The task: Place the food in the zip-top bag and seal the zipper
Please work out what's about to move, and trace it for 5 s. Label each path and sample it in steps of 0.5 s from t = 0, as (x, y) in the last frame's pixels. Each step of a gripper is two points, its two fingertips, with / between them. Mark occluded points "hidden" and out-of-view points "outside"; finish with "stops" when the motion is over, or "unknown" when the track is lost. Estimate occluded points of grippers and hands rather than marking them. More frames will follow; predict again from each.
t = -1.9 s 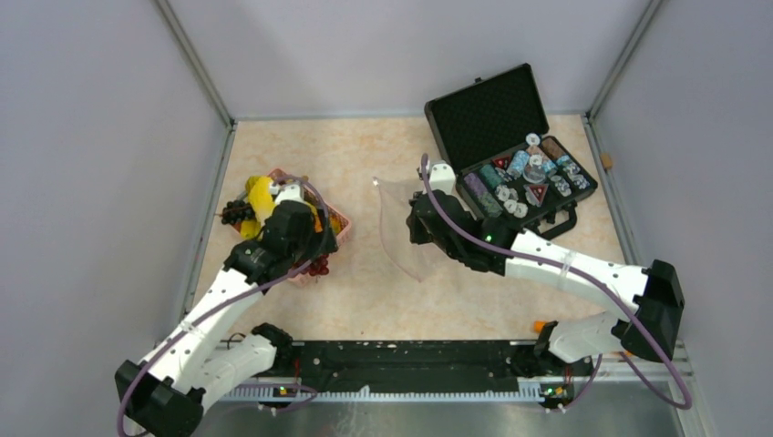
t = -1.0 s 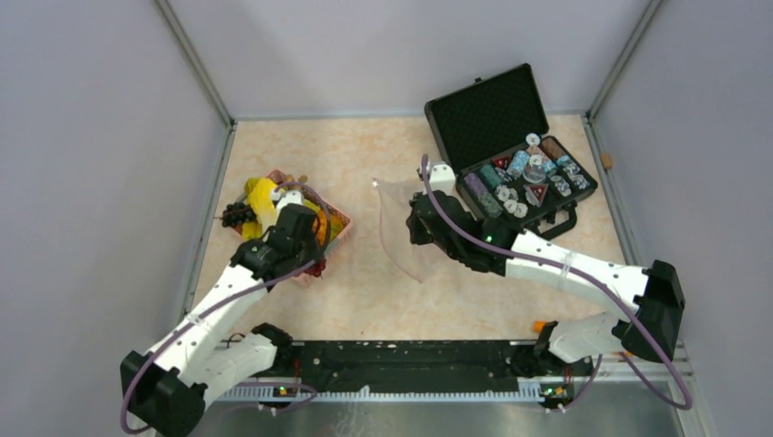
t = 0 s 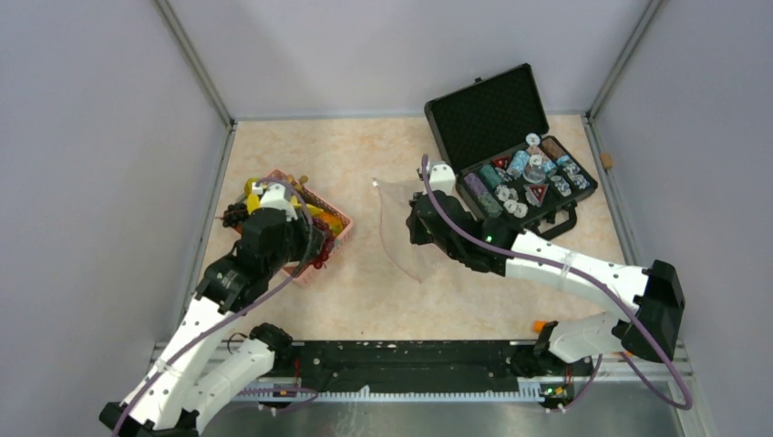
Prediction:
clear zip-top bag: (412, 229) (412, 229) (408, 226) (399, 226) (394, 227) (390, 230) (390, 231) (389, 232) (398, 229) (412, 226) (414, 229)
bunch of red grapes: (318, 245) (332, 233) (343, 228) (361, 231) (365, 230) (367, 229) (370, 231) (374, 234) (384, 238) (397, 244) (400, 247)
robot's left gripper: (317, 235)/(323, 234) (332, 227)/(338, 226) (340, 220)/(345, 221) (358, 224)/(362, 224) (362, 224)/(365, 224) (366, 221)/(370, 220) (363, 223)/(367, 221) (368, 224)/(374, 221) (367, 218)/(386, 215) (311, 213)/(339, 208) (279, 234)/(313, 219)
robot's right gripper: (409, 220)/(409, 220) (408, 220)/(408, 220) (405, 218)/(405, 218) (392, 217)/(392, 217) (389, 217)/(389, 217) (384, 221)/(384, 221) (385, 222)/(385, 222) (388, 221)/(388, 221) (404, 210)/(404, 210) (418, 191)/(418, 191) (417, 204)/(417, 204)

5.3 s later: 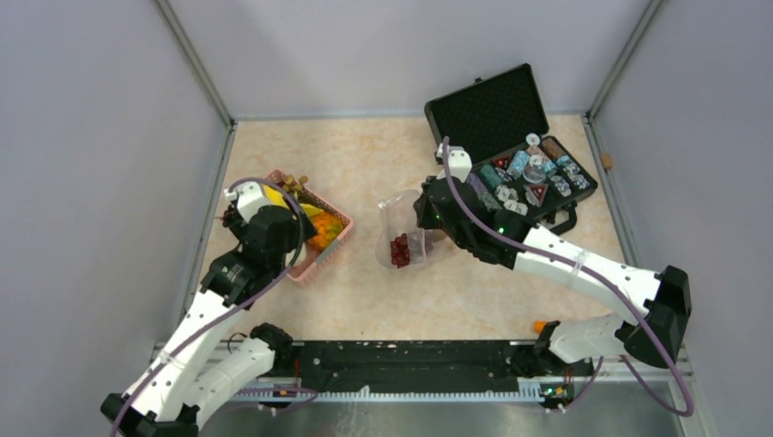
yellow napa cabbage: (280, 221) (280, 221) (280, 221) (281, 220) (283, 217) (284, 216) (309, 202) (334, 194) (342, 196) (367, 206) (376, 209)
robot's left gripper: (271, 234)/(305, 217) (262, 237)/(293, 216) (271, 249)/(300, 230) (283, 245)/(298, 235) (284, 247)/(300, 237) (284, 246)/(302, 234) (299, 225)/(315, 219) (334, 222)/(345, 226) (343, 224)/(347, 229) (368, 233)/(371, 245) (370, 232)/(376, 243)
robot's right gripper: (416, 204)/(416, 204) (415, 206)/(415, 206) (414, 208)/(414, 208) (408, 210)/(408, 210) (406, 211)/(406, 211) (405, 212)/(405, 212) (400, 211)/(400, 211) (396, 213)/(396, 213) (395, 213)/(395, 213) (389, 213)/(389, 213) (389, 210)/(389, 210)

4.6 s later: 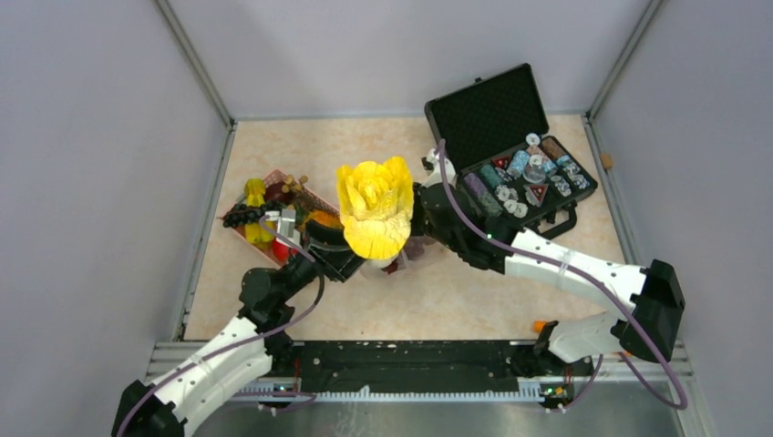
bunch of red grapes: (393, 258) (389, 256) (390, 251) (394, 252) (398, 254) (402, 255) (406, 256) (410, 257) (392, 250) (387, 249) (406, 251)
yellow napa cabbage: (376, 210) (376, 209) (376, 205) (373, 208) (370, 210) (365, 212) (369, 220) (380, 228) (365, 214) (360, 205) (373, 211)
brown mushroom: hidden (426, 240) (430, 240) (435, 245) (439, 250) (442, 254) (446, 251) (446, 245) hidden hidden (448, 256)
robot's left gripper: (372, 233)/(376, 245) (368, 232)/(376, 243) (366, 231)/(377, 239) (374, 231)/(387, 240) (361, 224)/(385, 238) (351, 219)/(378, 232) (357, 222)/(373, 228) (377, 237)/(379, 238) (350, 218)/(352, 219) (356, 211)/(359, 212) (362, 216)/(388, 230)
robot's right gripper: (387, 212)/(387, 212) (389, 207)/(389, 207) (392, 205)/(392, 205) (396, 201)/(396, 201) (397, 201)/(397, 201) (395, 205)/(395, 205) (389, 213)/(389, 213) (390, 213)/(390, 213) (384, 198)/(384, 198) (380, 203)/(380, 203) (386, 196)/(386, 196)

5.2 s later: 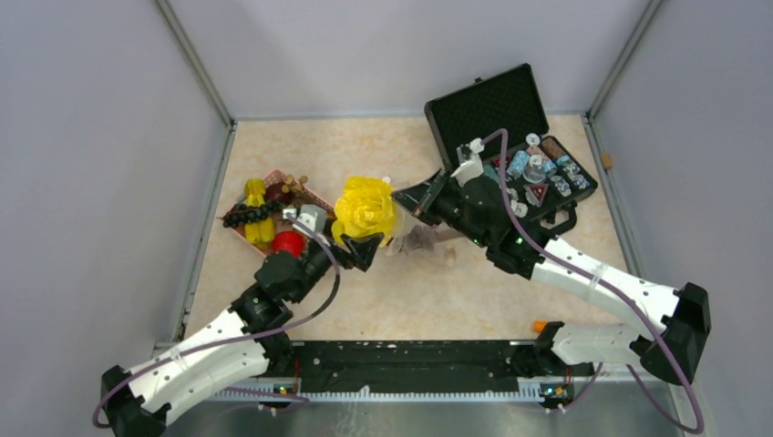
clear zip-top bag: (420, 229) (425, 232) (431, 222) (436, 222) (441, 222) (443, 222) (436, 224) (434, 225) (436, 226) (432, 223) (409, 229)
bunch of red grapes: (406, 243) (417, 249) (425, 238) (431, 238) (437, 238) (440, 237) (433, 236) (429, 235) (434, 241) (430, 235) (400, 247)
yellow napa cabbage: (372, 211) (380, 210) (386, 209) (391, 211) (397, 212) (400, 214) (397, 215) (397, 215) (393, 218) (391, 217) (397, 202)
brown mushroom: (448, 244) (451, 259) (458, 242) (466, 242) (473, 241) (475, 240) (461, 239) (452, 237) (470, 243) (460, 238) (428, 256)
robot's left gripper: (352, 218)/(382, 233) (331, 224)/(359, 229) (314, 224)/(340, 219) (331, 236)/(352, 226) (318, 230)/(339, 221) (337, 245)/(353, 236) (366, 233)/(375, 227) (372, 224)/(380, 222) (368, 231)/(375, 228) (376, 227)/(380, 225) (370, 206)/(370, 206)
robot's right gripper: (393, 193)/(393, 193) (405, 191)/(405, 191) (407, 189)/(407, 189) (408, 191)/(408, 191) (421, 185)/(421, 185) (423, 189)/(423, 189) (417, 191)/(417, 191) (414, 190)/(414, 190) (411, 191)/(411, 191) (410, 191)/(410, 191) (423, 185)/(423, 185)

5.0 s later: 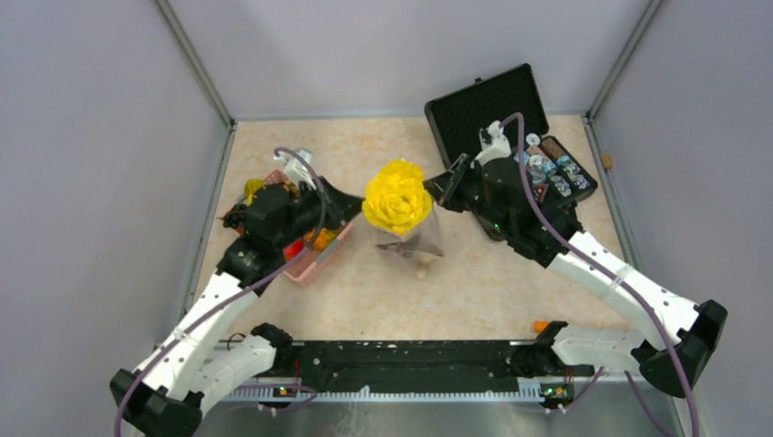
clear zip-top bag: (407, 229) (418, 225) (421, 221) (426, 221) (431, 220) (435, 218) (437, 218) (438, 217) (431, 218) stops
bunch of red grapes: (397, 247) (413, 241) (412, 240) (422, 243) (430, 235) (434, 229) stops
yellow napa cabbage: (397, 200) (417, 228) (401, 216) (402, 209) (407, 212) (411, 213) (412, 215) (414, 216) (408, 213) stops
brown mushroom: (425, 257) hidden (442, 241) (449, 244) (458, 239) (466, 235) (468, 233) (471, 232) (466, 233) stops
robot's left gripper: (369, 200)/(369, 200) (364, 191)/(368, 191) (349, 218)/(369, 221) (357, 236)/(374, 237) (372, 237)/(389, 236) (381, 225)/(401, 223) (392, 229)/(405, 229) (391, 237)/(412, 238) (394, 243)/(409, 248) (387, 243)/(405, 243) (385, 232)/(402, 232)

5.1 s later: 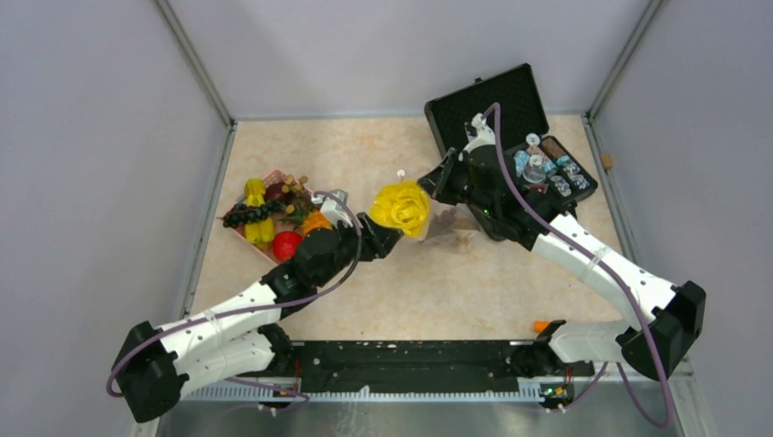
clear zip-top bag: (429, 216) (434, 217) (430, 215) (410, 218) (398, 233) (400, 232) (401, 233) (413, 230) (434, 223) (451, 218) (417, 240)
bunch of red grapes: (436, 225) (440, 225) (434, 226) (406, 236) (387, 255) (390, 257) (393, 258) (409, 257) (434, 251) (454, 248) (413, 267)
yellow napa cabbage: (403, 210) (408, 212) (407, 210) (397, 201) (396, 202) (398, 216) (396, 219) (409, 219) (433, 214) (452, 211) (411, 232)
brown mushroom: (464, 233) (469, 230) (461, 227) (428, 240) (408, 271) (415, 270) (420, 270) (437, 267) (463, 261) (483, 257) (436, 275)
robot's left gripper: (386, 232)/(402, 232) (397, 236)/(405, 235) (410, 240)/(410, 240) (380, 192)/(380, 192) (372, 227)/(397, 234) (357, 217)/(386, 224) (359, 213)/(387, 217) (372, 219)/(372, 219) (373, 194)/(373, 194) (380, 207)/(380, 207) (354, 228)/(354, 228)
robot's right gripper: (420, 180)/(420, 180) (419, 185)/(419, 185) (418, 186)/(418, 186) (410, 187)/(410, 187) (418, 207)/(418, 207) (425, 203)/(425, 203) (422, 201)/(422, 201) (419, 201)/(419, 201) (428, 183)/(428, 183) (424, 167)/(424, 167) (406, 199)/(406, 199)

